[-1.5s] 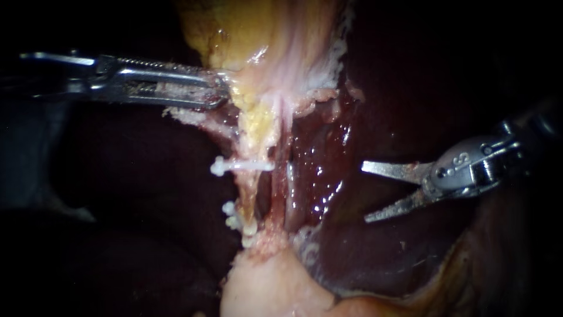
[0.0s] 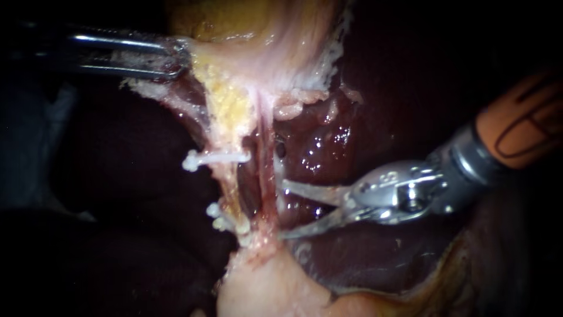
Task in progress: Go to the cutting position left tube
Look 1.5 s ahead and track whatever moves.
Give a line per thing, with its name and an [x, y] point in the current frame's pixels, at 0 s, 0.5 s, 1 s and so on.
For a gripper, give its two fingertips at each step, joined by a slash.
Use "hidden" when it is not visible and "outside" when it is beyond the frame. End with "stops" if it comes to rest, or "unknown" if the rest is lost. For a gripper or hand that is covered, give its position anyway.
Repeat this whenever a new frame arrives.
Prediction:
right gripper: [282, 184]/[278, 236] [250, 185]/[245, 233] [233, 181]/[225, 225] [204, 178]/[200, 222]

